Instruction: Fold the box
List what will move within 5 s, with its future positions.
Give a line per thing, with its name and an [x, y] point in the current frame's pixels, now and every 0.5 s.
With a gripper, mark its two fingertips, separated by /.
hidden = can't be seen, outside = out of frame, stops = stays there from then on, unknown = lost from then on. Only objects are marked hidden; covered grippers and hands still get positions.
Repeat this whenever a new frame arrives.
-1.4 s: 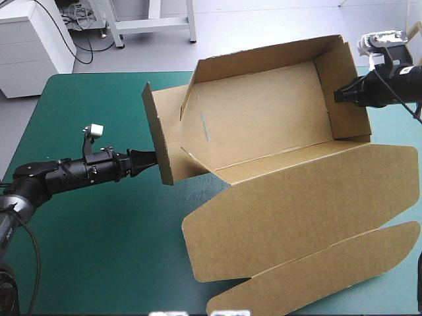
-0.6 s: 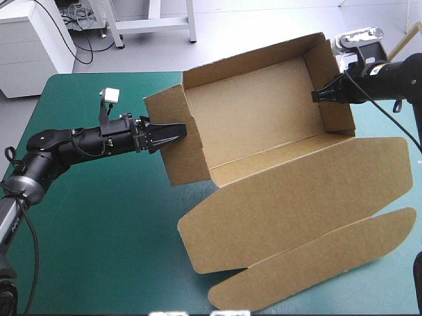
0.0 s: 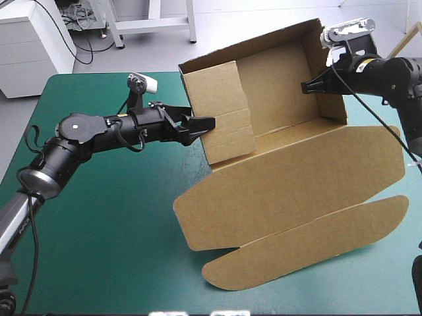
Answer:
brown cardboard box: [291, 159] [283, 151] [276, 143] [267, 144] [253, 177] [244, 204] [245, 213] [245, 212] [245, 210] stops
left gripper: [215, 121]/[215, 125] [205, 117]/[207, 121] [196, 114]/[199, 117] [187, 113]/[192, 116] [182, 126]/[187, 128] [180, 138]/[186, 140] [182, 145]/[194, 147] [173, 142]/[194, 147] [151, 135]/[171, 141] [129, 127]/[149, 135] [109, 160]/[129, 169]
right gripper: [319, 84]/[324, 82] [317, 80]/[321, 79] [314, 77]/[319, 75] [309, 79]/[314, 78] [294, 104]/[300, 103] [284, 126]/[290, 125] [280, 136]/[291, 135] [277, 136]/[298, 132] [285, 126]/[305, 121] [293, 117]/[313, 110] [291, 118]/[312, 111]

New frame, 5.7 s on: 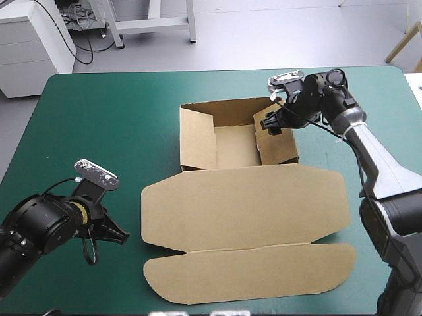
brown cardboard box: [245, 207] [245, 206] [251, 214] [287, 185] [345, 158] [353, 168] [356, 165] stops
left gripper: [102, 217]/[119, 227] [102, 217]/[119, 228] [102, 217]/[119, 226] [106, 218]/[115, 223] [109, 219]/[112, 221] [109, 219]/[112, 221] [110, 219]/[113, 221] [104, 220]/[108, 222] [87, 224]/[90, 226] [75, 257]/[79, 259] [79, 259]/[82, 261]
right gripper: [270, 134]/[291, 128] [274, 138]/[290, 134] [277, 135]/[282, 133] [324, 113]/[330, 113] [410, 105]/[416, 106] [413, 116]/[421, 119] [407, 102]/[421, 107] [391, 100]/[402, 103] [340, 124]/[349, 123] [351, 228]/[356, 227] [356, 271]/[361, 269]

